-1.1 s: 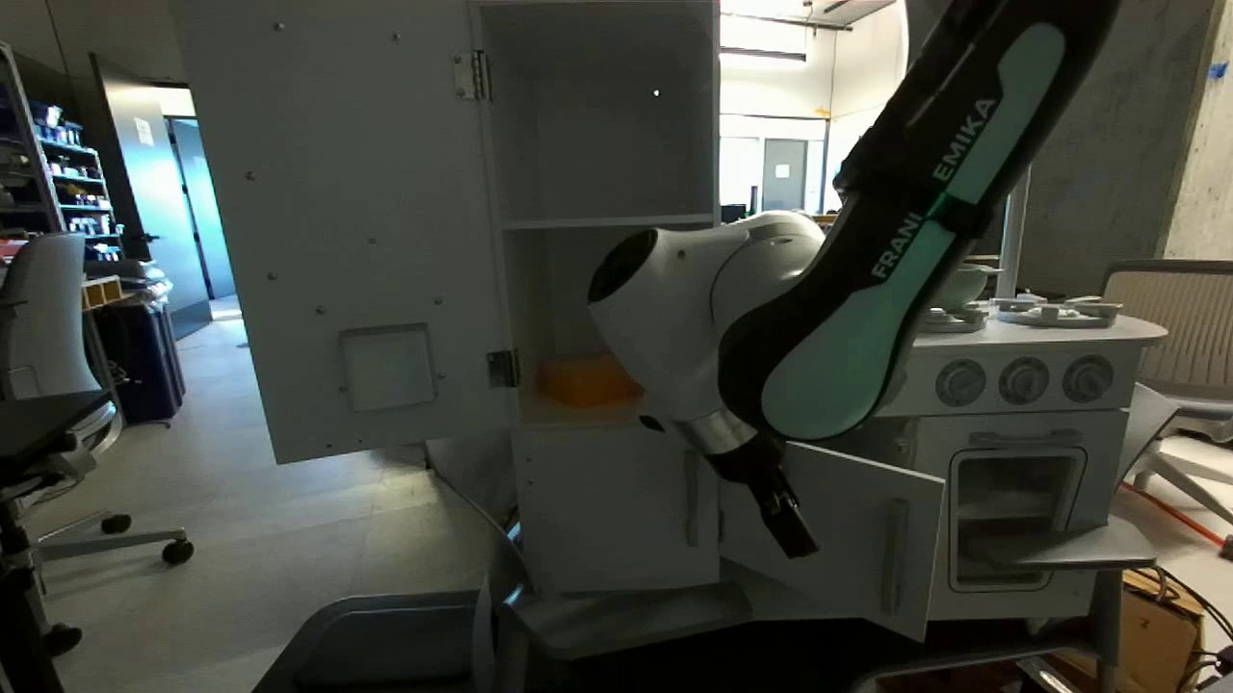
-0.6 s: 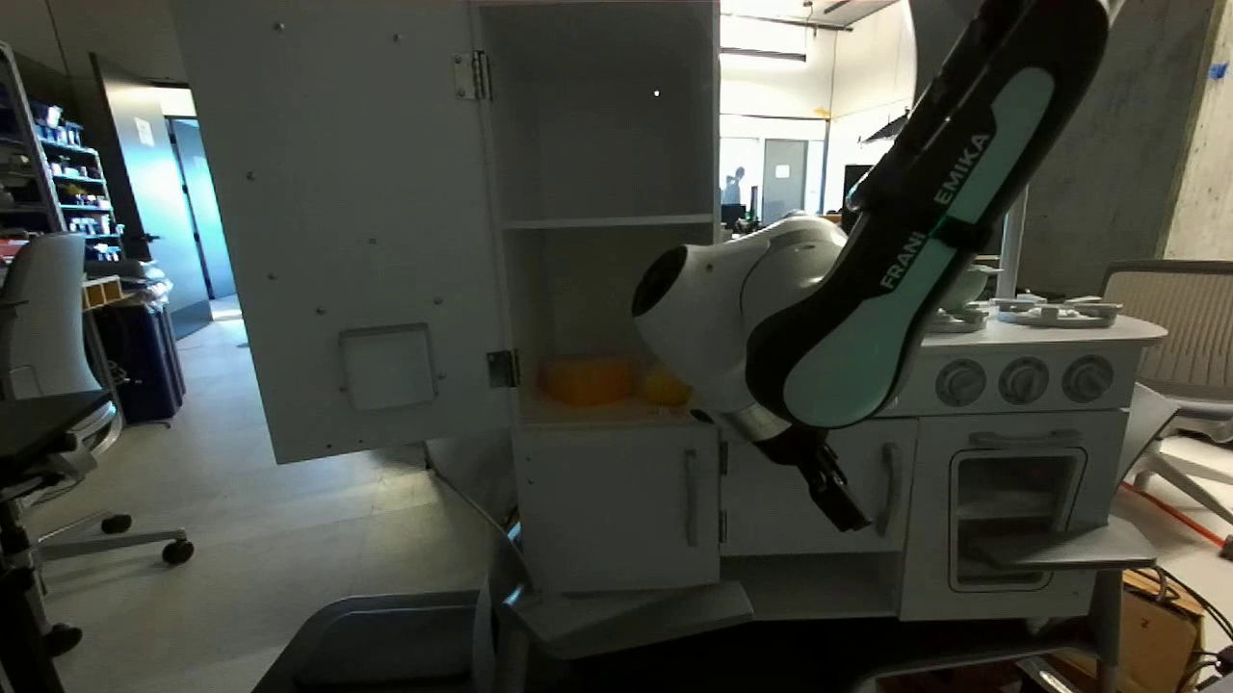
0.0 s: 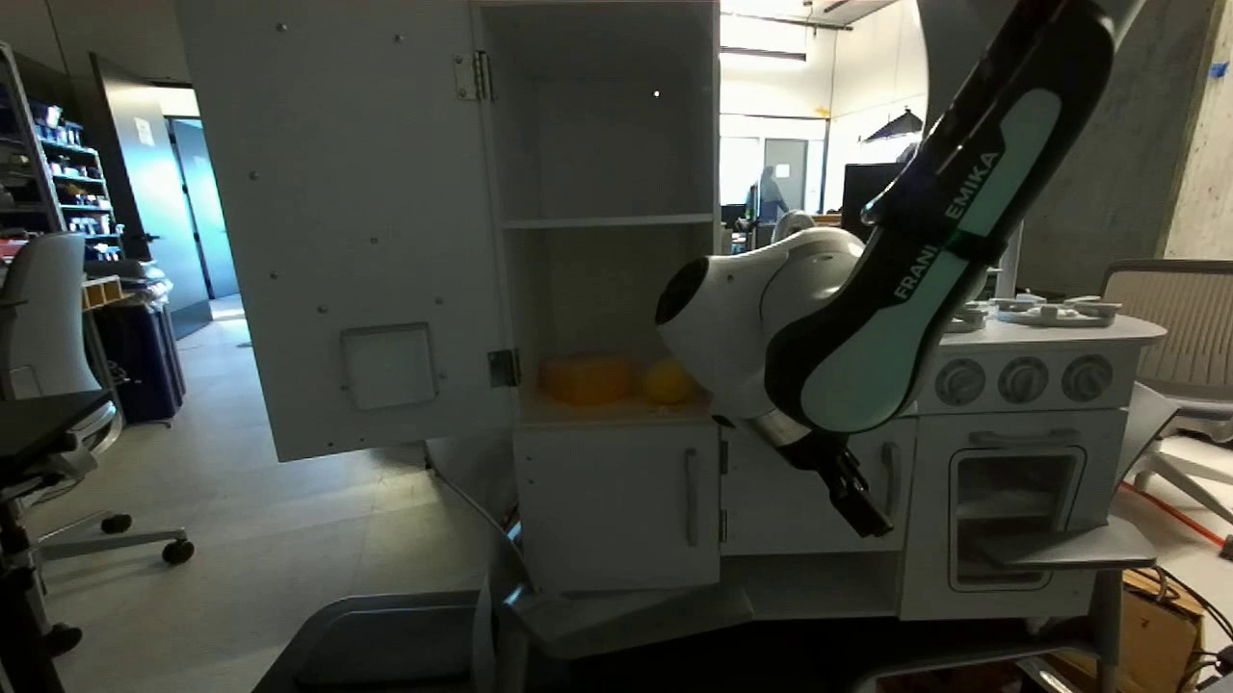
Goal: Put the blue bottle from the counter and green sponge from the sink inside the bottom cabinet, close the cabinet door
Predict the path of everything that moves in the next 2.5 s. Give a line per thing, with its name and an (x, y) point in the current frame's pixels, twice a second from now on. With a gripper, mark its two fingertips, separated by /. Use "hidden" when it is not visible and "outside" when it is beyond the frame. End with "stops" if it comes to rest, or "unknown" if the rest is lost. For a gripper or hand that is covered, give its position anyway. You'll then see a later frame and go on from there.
gripper: (852, 466)/(882, 525) (869, 436)/(907, 491) (919, 415)/(985, 481) (986, 292)/(1028, 342) (1056, 48)/(1089, 25) outside

